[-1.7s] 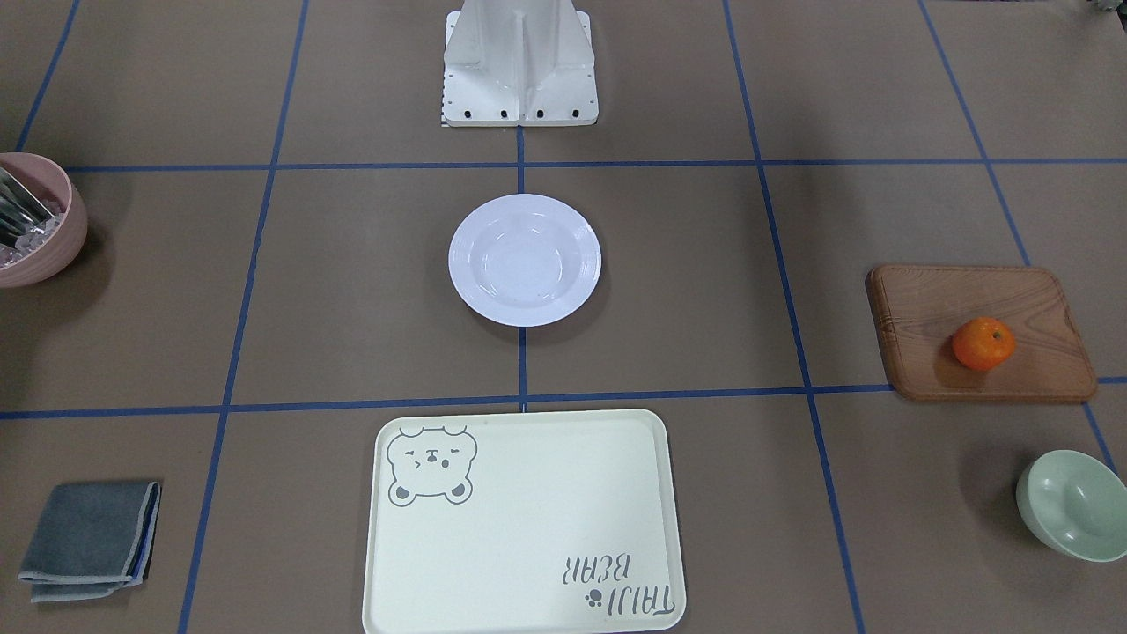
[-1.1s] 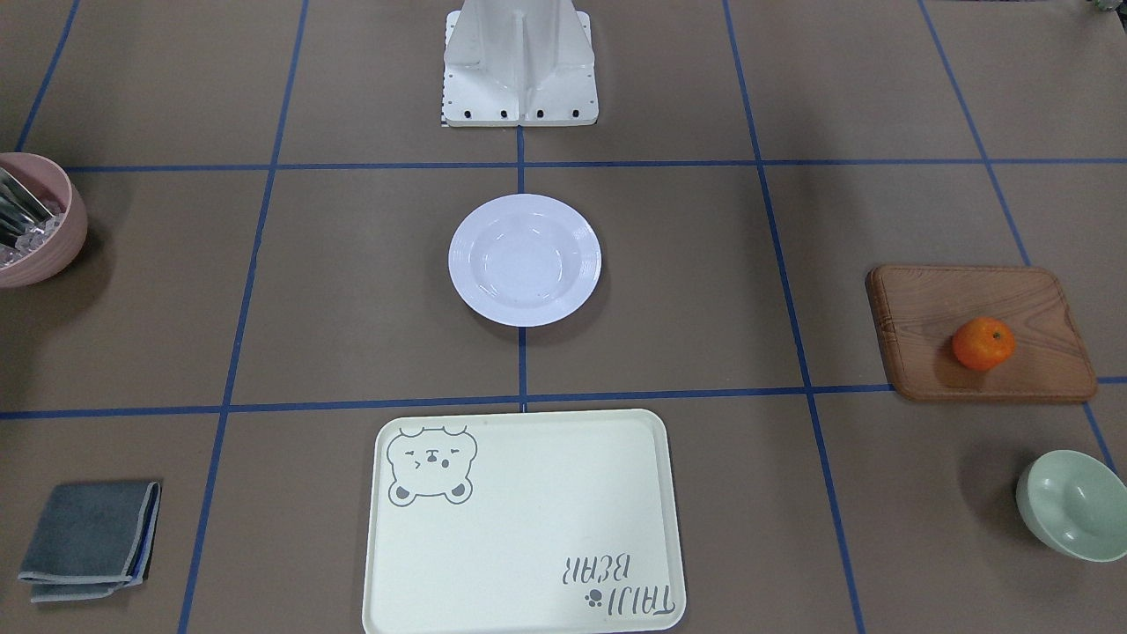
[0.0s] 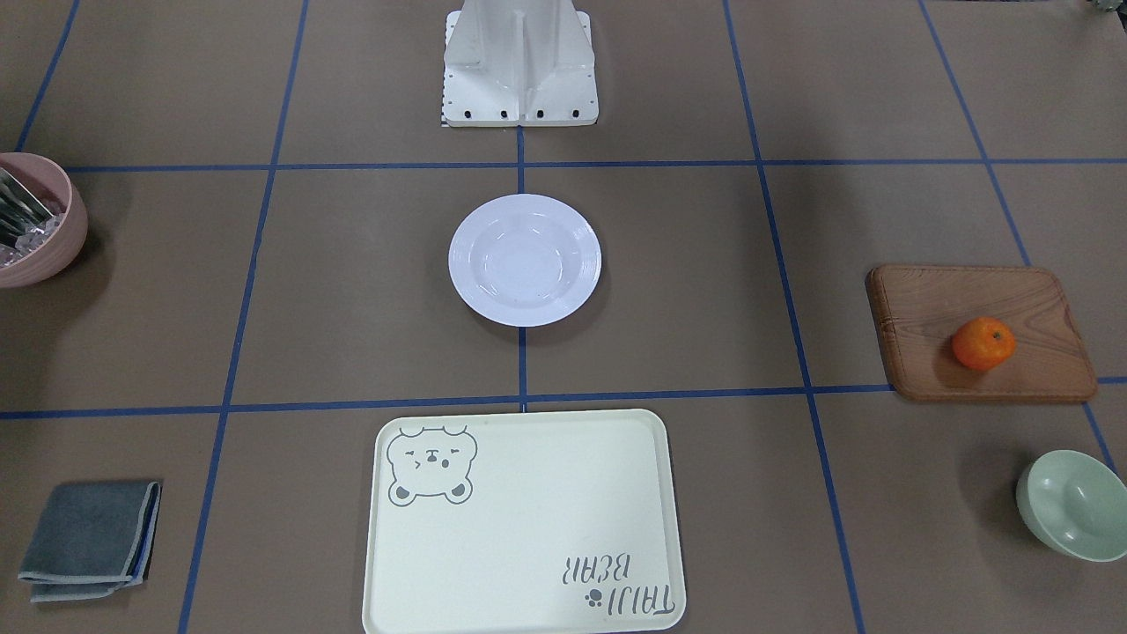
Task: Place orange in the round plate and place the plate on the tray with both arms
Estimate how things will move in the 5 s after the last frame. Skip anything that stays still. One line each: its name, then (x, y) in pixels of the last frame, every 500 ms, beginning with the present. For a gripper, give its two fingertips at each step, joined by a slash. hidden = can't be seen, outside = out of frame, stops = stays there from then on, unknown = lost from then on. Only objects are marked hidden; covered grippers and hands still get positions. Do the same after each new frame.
orange: (983, 343) (983, 343) (983, 343) (983, 343) (974, 343) (964, 343) (909, 331) (757, 293) (634, 258) (564, 250) (541, 261)
robot's left gripper: outside (1117, 295)/(1049, 294) (1054, 338)/(993, 340) (1026, 347)/(966, 350) (1017, 346)/(958, 349) (994, 343)/(940, 344) (946, 338)/(898, 338) (789, 290)/(738, 296) (635, 233)/(587, 242) (575, 235)/(531, 243) (558, 252)/(514, 260)

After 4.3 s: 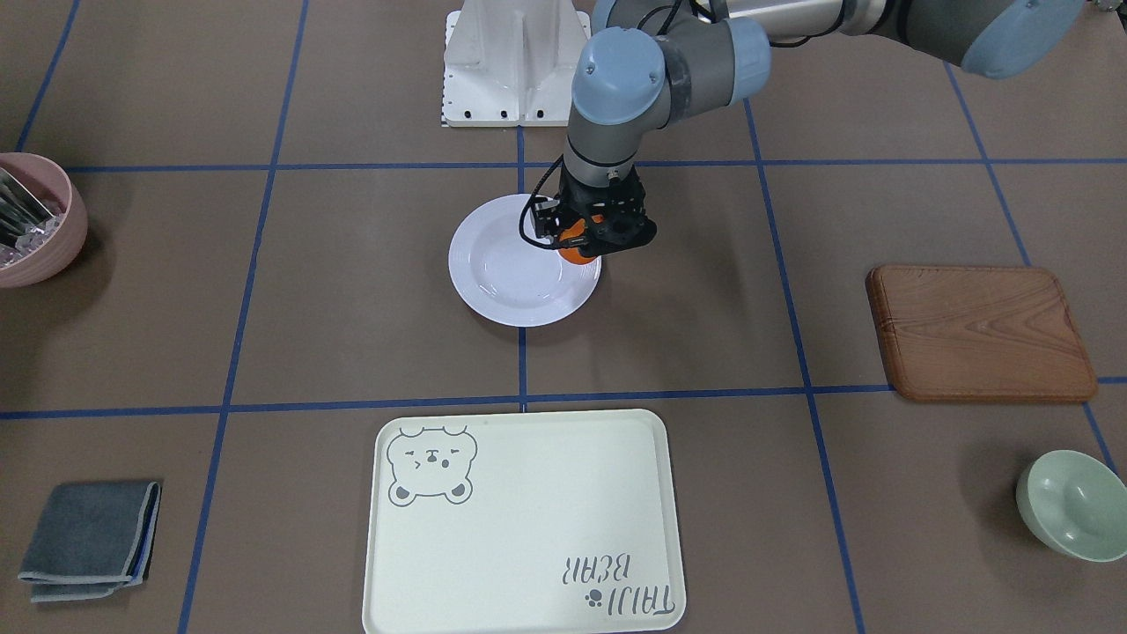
orange: (579, 241) (547, 258) (538, 262) stops
robot's left gripper: (601, 225)/(554, 234) (561, 246)/(518, 254) (556, 250)/(511, 258) (558, 237)/(500, 244) (648, 280)/(581, 281) (856, 349)/(782, 357) (1086, 365)/(999, 364) outside/(1042, 358) stops
robot's right gripper: outside outside outside outside outside (129, 276)/(61, 284) (368, 288)/(312, 294) (435, 275)/(391, 284) (459, 270)/(421, 279) (478, 258)/(441, 266) (481, 256)/(444, 263)

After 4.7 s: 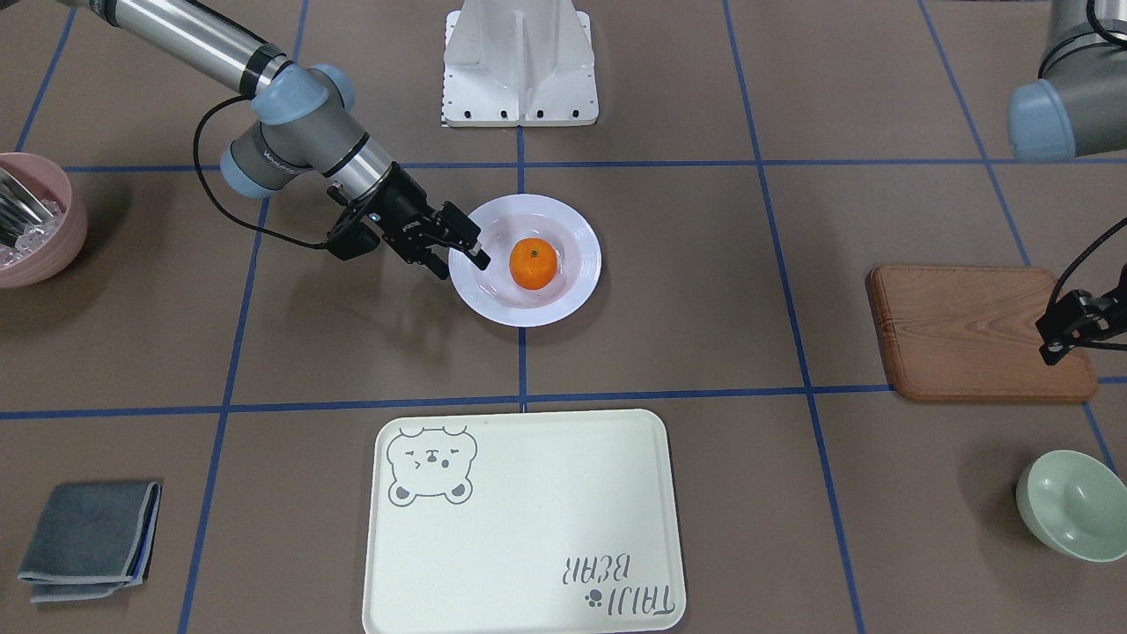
orange: (534, 264) (534, 264) (534, 264) (538, 265) (544, 267) (551, 270) (562, 280) (570, 296) (570, 333) (569, 374) (560, 430)
white round plate: (525, 261) (525, 261) (525, 261) (529, 261) (535, 262) (542, 263) (551, 264) (558, 273) (557, 310) (555, 351) (549, 406)
robot's right gripper: (480, 256)/(443, 265) (483, 253)/(447, 260) (488, 246)/(455, 254) (493, 246)/(461, 253) (498, 243)/(467, 249) (502, 247)/(488, 249) (504, 243)/(497, 245) (507, 243)/(504, 244) (508, 252)/(506, 253) (491, 331)/(488, 331) (476, 433)/(474, 431)

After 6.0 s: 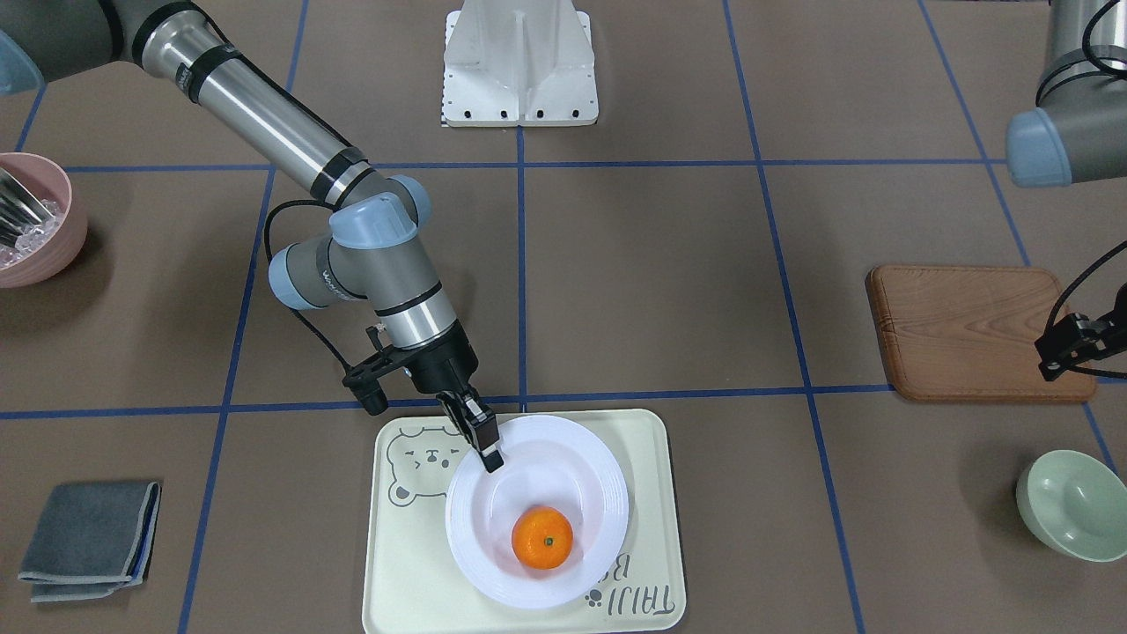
robot's left gripper: outside/(1047, 374) outside/(1047, 374) outside/(1046, 373) outside/(1049, 345) outside/(1106, 293) outside outside outside stops
robot's right gripper: (480, 460)/(477, 458) (478, 454)/(460, 439) (422, 407)/(375, 381) (234, 336)/(166, 317) (7, 268)/outside outside outside outside outside stops

